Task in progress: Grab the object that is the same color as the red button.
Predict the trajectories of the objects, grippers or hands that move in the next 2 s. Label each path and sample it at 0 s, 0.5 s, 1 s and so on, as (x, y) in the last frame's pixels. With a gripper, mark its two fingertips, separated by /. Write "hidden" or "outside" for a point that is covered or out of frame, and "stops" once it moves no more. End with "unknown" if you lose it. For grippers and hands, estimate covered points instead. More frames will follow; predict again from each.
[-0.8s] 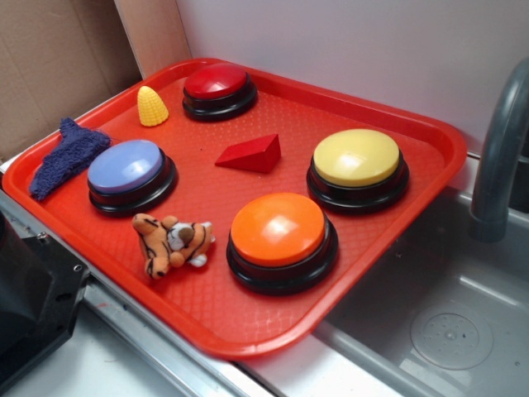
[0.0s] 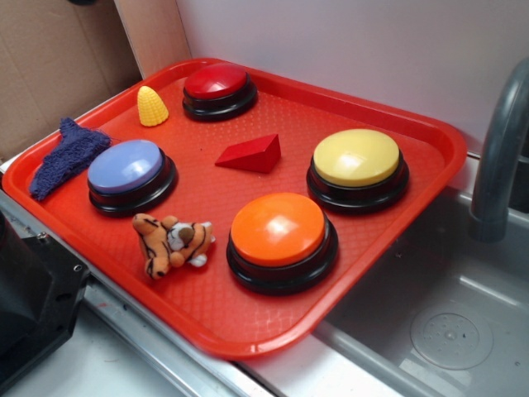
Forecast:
robot's right gripper: outside (223, 25)/(214, 58) (263, 106)/(239, 136) (283, 136)/(260, 174) (281, 152)/(261, 190)

